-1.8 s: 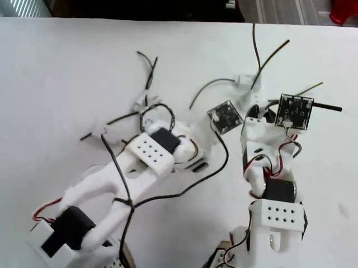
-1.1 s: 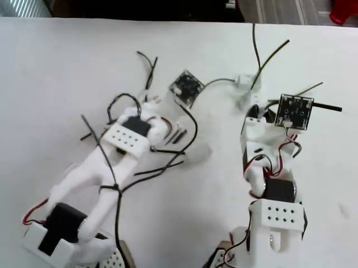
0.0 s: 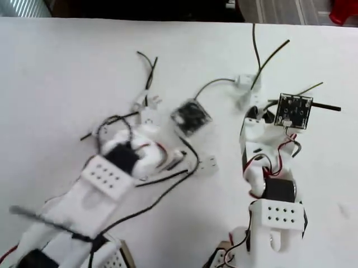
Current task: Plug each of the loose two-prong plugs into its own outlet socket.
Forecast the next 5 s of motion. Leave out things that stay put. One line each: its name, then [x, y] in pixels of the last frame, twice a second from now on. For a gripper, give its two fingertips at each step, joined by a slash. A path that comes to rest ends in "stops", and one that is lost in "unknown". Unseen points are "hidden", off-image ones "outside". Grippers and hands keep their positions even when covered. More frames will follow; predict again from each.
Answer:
white outlet socket with black wire: [203, 166] [203, 166] [203, 166] [203, 167] [200, 174] [211, 167] [224, 143] [236, 118] [239, 107] stops
white two-prong plug with black wire: [260, 114] [245, 131] [229, 148] [215, 164] [210, 169] [220, 163] [234, 139] [247, 116] [250, 104] stops
left gripper: [181, 155]/[173, 143] [160, 151]/[150, 141] [139, 147]/[127, 140] [121, 143]/[107, 138] [121, 143]/[107, 138] [121, 144]/[108, 140] [121, 144]/[108, 140] [121, 144]/[108, 140] [121, 144]/[108, 140] [116, 142]/[100, 138] [104, 136]/[82, 134]
right gripper: [253, 109]/[268, 113] [238, 127]/[253, 129] [223, 144]/[238, 144] [210, 160]/[224, 158] [205, 166]/[218, 162] [214, 161]/[228, 158] [228, 138]/[241, 137] [241, 114]/[254, 115] [244, 103]/[257, 106] [237, 106]/[257, 109] [223, 113]/[252, 113]

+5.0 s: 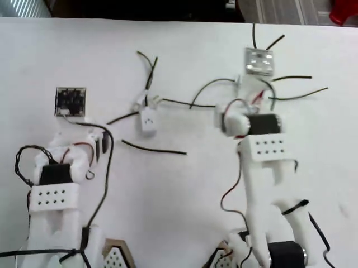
white two-prong plug with black wire: [141, 100] [141, 100] hidden hidden hidden hidden [151, 99] [168, 109] [194, 142] [215, 168] [215, 166]
left gripper: [104, 136]/[82, 134] [89, 136]/[66, 137] stops
right gripper: [223, 113]/[252, 113] [145, 123]/[169, 117] [130, 112]/[150, 107] [133, 110]/[150, 107] [135, 108]/[149, 107] [138, 104]/[150, 101] [145, 99]/[158, 96] [162, 110]/[175, 106] [189, 145]/[201, 140] [211, 173]/[223, 167] [209, 168]/[222, 163]

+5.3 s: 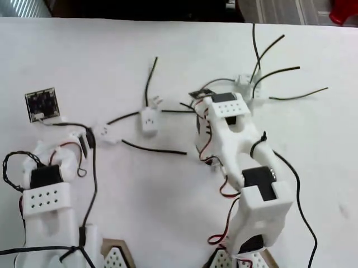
white two-prong plug with black wire: [215, 165] [212, 166] [213, 162] [214, 160] [212, 149] [196, 137] [170, 141] [162, 144] [165, 146] [189, 131] [214, 119]
left gripper: [88, 133]/[64, 137] [88, 133]/[64, 137] [88, 133]/[64, 137] [89, 133]/[65, 136] [102, 128]/[76, 130] [126, 119]/[97, 118] [141, 118]/[113, 116] [154, 125]/[127, 119] [166, 138]/[140, 126] [152, 138]/[127, 127] [151, 130]/[126, 119]
right gripper: [209, 165]/[222, 160] [205, 165]/[218, 160] [205, 159]/[219, 156] [206, 157]/[220, 154] [204, 149]/[218, 145] [189, 141]/[203, 135] [164, 145]/[177, 138] [155, 147]/[168, 140] [159, 150]/[171, 142] [182, 133]/[195, 128] [206, 119]/[221, 116]

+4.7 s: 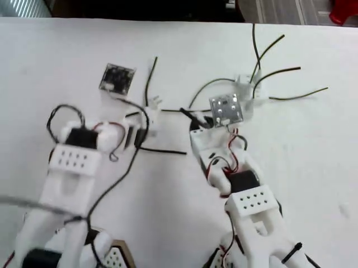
white two-prong plug with black wire: [202, 122] [222, 116] [222, 116] [222, 116] [238, 114] [257, 111] [267, 107] [267, 105] [261, 108] stops
white outlet socket with black wire: [149, 120] [149, 120] [149, 120] [132, 116] [141, 113] [168, 132] [184, 158] [188, 170] [190, 169] [188, 168] [183, 167]
left gripper: [141, 136]/[116, 126] [158, 126]/[133, 114] [164, 127]/[140, 118] [139, 126]/[124, 120] [145, 126]/[134, 118] [169, 144]/[160, 135] [189, 171]/[176, 157] [190, 177]/[173, 162] [177, 158]/[158, 145] [181, 158]/[164, 144] [175, 158]/[158, 145]
right gripper: [195, 123]/[209, 119] [214, 117]/[229, 114] [214, 117]/[229, 114] [214, 117]/[229, 114] [230, 113]/[245, 113] [250, 108]/[265, 110] [259, 104]/[275, 106] [260, 103]/[275, 105] [254, 105]/[269, 107] stops

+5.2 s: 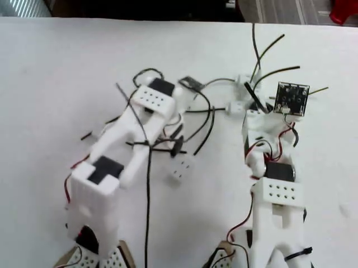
white two-prong plug with black wire: [260, 108] [260, 108] [260, 108] [260, 108] [260, 108] [259, 108] [231, 113] [204, 120] [190, 127] [178, 134] [174, 137]
white outlet socket with black wire: [182, 166] [182, 166] [190, 166] [178, 137] [173, 133] [172, 138] stops
left gripper: [174, 154]/[156, 141] [186, 176]/[171, 160] [192, 178]/[182, 164] [180, 148]/[171, 134] [175, 142]/[164, 128] [169, 135]/[155, 122] [133, 124]/[115, 115] [104, 123]/[86, 119] [94, 126]/[76, 125] [86, 129]/[69, 130] [86, 129]/[69, 130]
right gripper: [253, 106]/[269, 107] [253, 106]/[268, 107] [253, 106]/[268, 107] [253, 106]/[268, 107] [253, 106]/[268, 107] [252, 106]/[267, 107] [224, 112]/[239, 111] [197, 122]/[211, 118] [183, 132]/[197, 126] [171, 140]/[184, 133] [168, 144]/[180, 136]

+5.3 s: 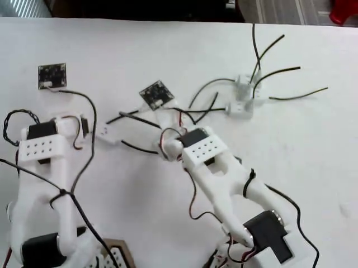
white two-prong plug with black wire: [172, 140] [173, 141] [175, 134] [195, 118] hidden hidden [195, 112] [195, 112] [195, 112] hidden hidden
white outlet socket with black wire: [172, 141] [175, 141] [181, 135] [201, 118] [204, 113] hidden [202, 113] stops
white two-prong plug with black wire: [150, 104] [150, 104] [150, 104] [150, 104] [150, 104] [150, 104] [150, 104] hidden [147, 108] [149, 111] [151, 117]
left gripper: [86, 130]/[69, 130] [86, 130]/[69, 130] [86, 130]/[69, 130] [86, 130]/[69, 130] [85, 130]/[68, 131] [82, 130]/[64, 132] [73, 129]/[55, 133] stops
right gripper: [166, 146]/[178, 138] [167, 147]/[179, 140] [168, 139]/[181, 132] [189, 122]/[202, 116] [189, 116]/[203, 110] [180, 116]/[200, 109] [153, 138]/[170, 128] [142, 134]/[156, 123] [140, 122]/[152, 110] [142, 121]/[152, 111] [147, 122]/[155, 113]

